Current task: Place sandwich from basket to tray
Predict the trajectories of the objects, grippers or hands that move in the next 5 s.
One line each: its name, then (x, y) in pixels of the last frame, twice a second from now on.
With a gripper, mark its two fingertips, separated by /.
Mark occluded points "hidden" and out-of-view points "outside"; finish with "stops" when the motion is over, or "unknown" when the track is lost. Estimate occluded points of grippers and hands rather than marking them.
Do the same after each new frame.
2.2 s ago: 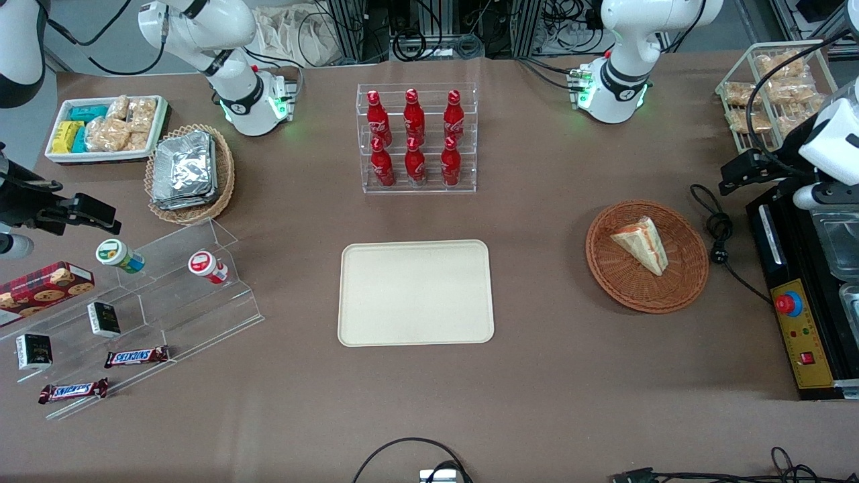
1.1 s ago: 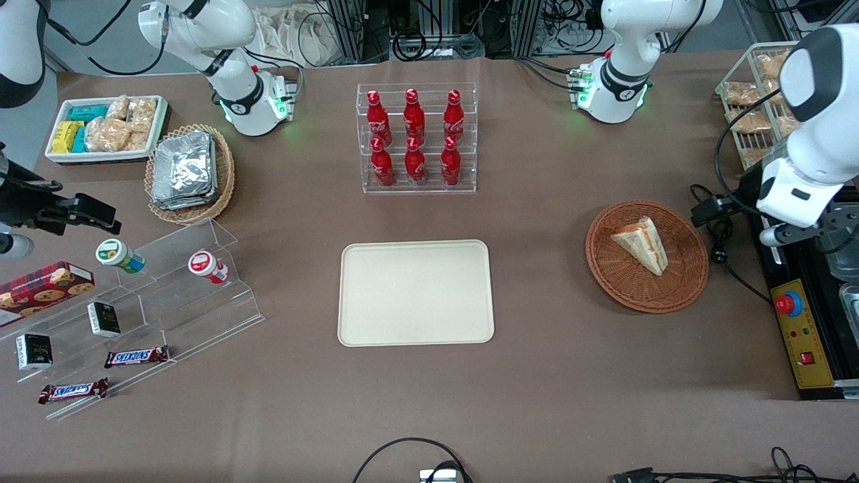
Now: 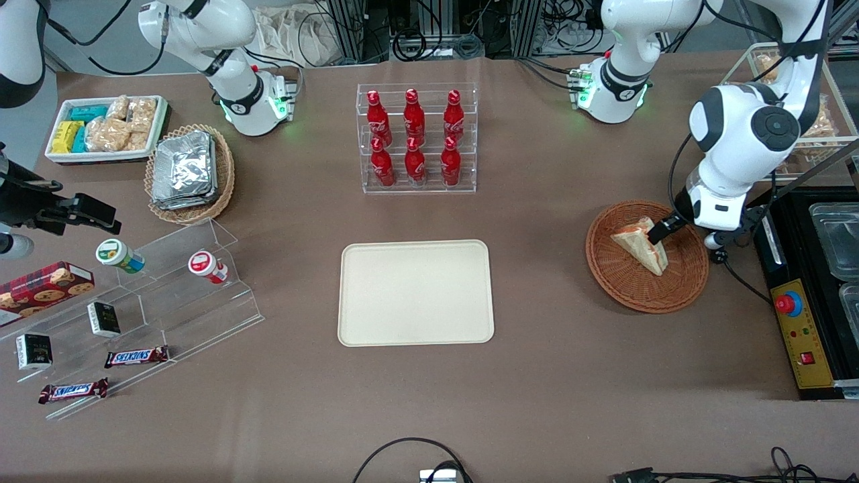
triangular sandwich: (643, 244) (643, 244) (643, 244) (643, 244) (645, 244) (645, 242) (628, 243) (598, 249) (566, 258) (526, 272) (498, 279)
gripper: (653, 241)/(681, 222) (644, 245)/(670, 225) (635, 249)/(659, 230) (634, 248)/(651, 234) (634, 245)/(644, 239) (643, 233)/(652, 231) (624, 233)/(634, 233) (593, 235)/(606, 237) (561, 246)/(576, 249) (520, 259)/(534, 261) (492, 267)/(506, 268)

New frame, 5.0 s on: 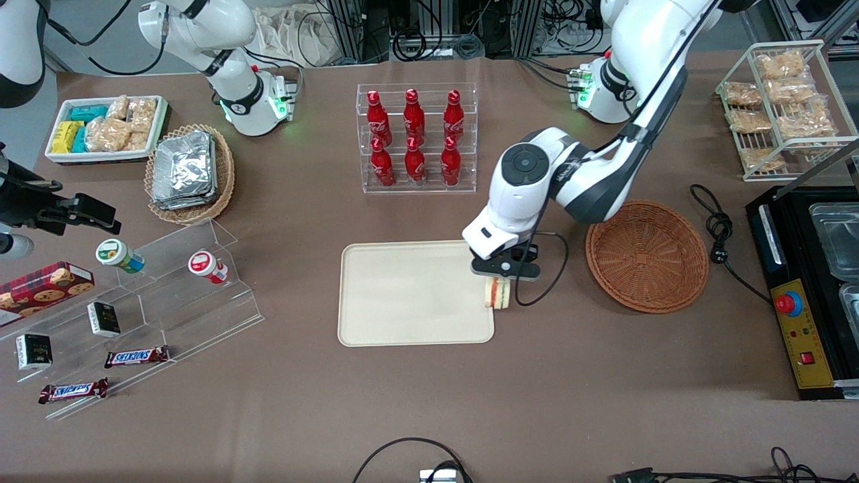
triangular sandwich: (498, 279) (479, 281) (466, 281) stops
gripper: (491, 267)/(505, 268) (468, 270)/(481, 272) (461, 272)/(474, 273) (457, 271)/(472, 273) (452, 272)/(476, 275) (443, 281)/(480, 282) (468, 298)/(509, 292) (540, 322)/(584, 306) (612, 308)/(658, 288) (660, 281)/(712, 269) (726, 242)/(784, 239)

